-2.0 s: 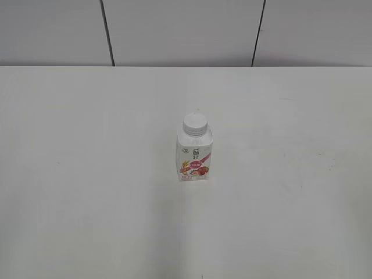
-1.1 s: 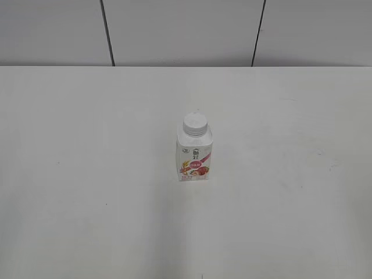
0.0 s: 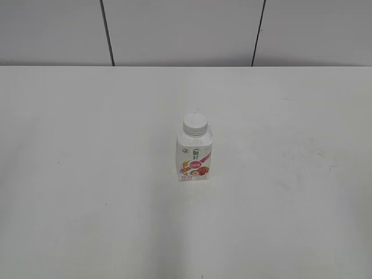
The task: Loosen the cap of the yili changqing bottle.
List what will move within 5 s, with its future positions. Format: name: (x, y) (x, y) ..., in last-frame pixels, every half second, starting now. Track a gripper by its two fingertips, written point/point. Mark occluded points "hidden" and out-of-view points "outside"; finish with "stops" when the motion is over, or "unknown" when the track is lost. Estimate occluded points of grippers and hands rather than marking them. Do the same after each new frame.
robot's left gripper: outside outside outside outside (36, 60)/(57, 67) (107, 97)/(114, 115) (137, 118)/(141, 142) (167, 121)/(170, 145) (186, 129)/(190, 153) (185, 127)/(191, 150) (185, 131)/(189, 148)

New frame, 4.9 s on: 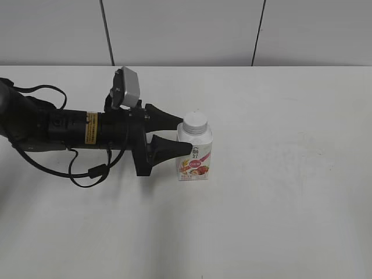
robot's right gripper: outside outside outside outside (341, 108)/outside (301, 91)/(335, 89) (220, 100)/(252, 96) (198, 113)/(231, 109) (187, 113)/(219, 107) (182, 121)/(212, 113) (185, 124)/(207, 118)

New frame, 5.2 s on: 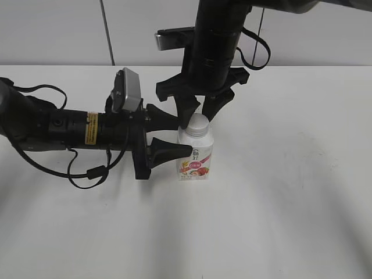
white bottle cap: (197, 123) (197, 123) (198, 117) (205, 102) (253, 92) (255, 115) (257, 138) (257, 148) stops
robot's left gripper: (186, 132)/(189, 151) (186, 132)/(189, 150) (186, 133)/(189, 151) (186, 133)/(189, 152) (186, 133)/(189, 152) (186, 133)/(189, 152) (186, 133)/(189, 151) (182, 131)/(186, 156) (152, 96)/(158, 119) (71, 37)/(96, 56) outside/(6, 81)
robot's right gripper: (185, 124)/(205, 118) (189, 128)/(197, 114) (191, 129)/(191, 113) (195, 106)/(203, 90) (241, 95)/(259, 89) (259, 128)/(278, 125) (250, 145)/(269, 144) (247, 147)/(275, 144) (257, 103)/(288, 98) (287, 58)/(319, 45) (315, 33)/(350, 19)

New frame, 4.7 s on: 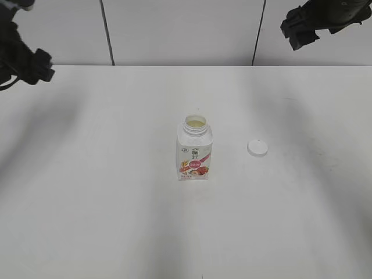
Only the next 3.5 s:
robot's left gripper: (13, 46)/(44, 62) outside/(7, 91) outside outside outside outside stops
robot's right gripper: (297, 46)/(331, 31) (341, 39)/outside (351, 61)/outside outside outside outside outside outside

